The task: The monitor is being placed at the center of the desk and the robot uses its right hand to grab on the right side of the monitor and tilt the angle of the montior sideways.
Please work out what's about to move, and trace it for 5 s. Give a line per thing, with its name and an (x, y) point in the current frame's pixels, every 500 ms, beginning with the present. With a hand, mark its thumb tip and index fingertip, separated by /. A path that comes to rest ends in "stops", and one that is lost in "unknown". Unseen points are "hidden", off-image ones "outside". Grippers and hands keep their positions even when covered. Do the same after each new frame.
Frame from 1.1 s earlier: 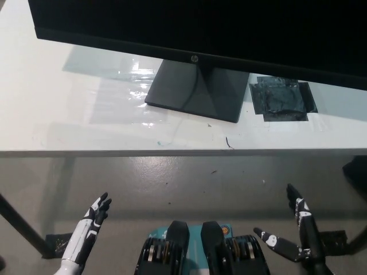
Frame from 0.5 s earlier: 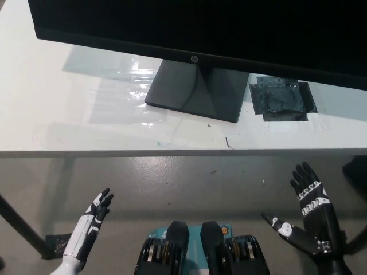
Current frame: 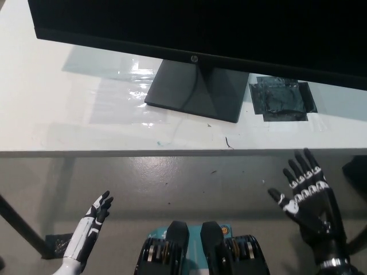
black HP monitor: (203, 44) (203, 44) (203, 44) (203, 44) (203, 44) (203, 44) (203, 44) (202, 43) (199, 41) (197, 39) (195, 38)
left robot hand: (102, 198)/(108, 191) (102, 198)/(108, 191) (103, 199)/(110, 192) (104, 202)/(111, 195) (105, 205)/(112, 199) (106, 204)/(112, 198) (106, 203)/(113, 197) (106, 202)/(113, 196) (107, 200)/(113, 194) stops
right robot hand: (270, 190)/(306, 149) (274, 149)/(300, 114) (284, 113)/(287, 96) (281, 100)/(276, 91) (276, 94)/(272, 92) (284, 60)/(279, 72) (282, 47)/(276, 65) (278, 45)/(272, 63) (275, 42)/(270, 59) (275, 38)/(271, 56) (274, 34)/(271, 53)

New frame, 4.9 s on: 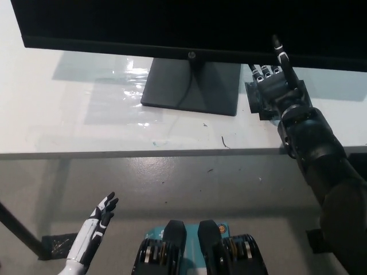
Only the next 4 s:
left robot hand: (107, 199)/(114, 192) (108, 199)/(115, 192) (112, 198)/(119, 192) (114, 197)/(121, 191) (115, 195)/(122, 189) (115, 196)/(122, 190) (115, 197)/(121, 191) stops
right robot hand: (275, 36)/(270, 54) (273, 29)/(273, 50) (273, 26)/(275, 48) (272, 26)/(274, 48) (271, 31)/(272, 50) (300, 95)/(304, 92) (335, 160)/(346, 131) (301, 212)/(341, 166) (261, 227)/(296, 184)

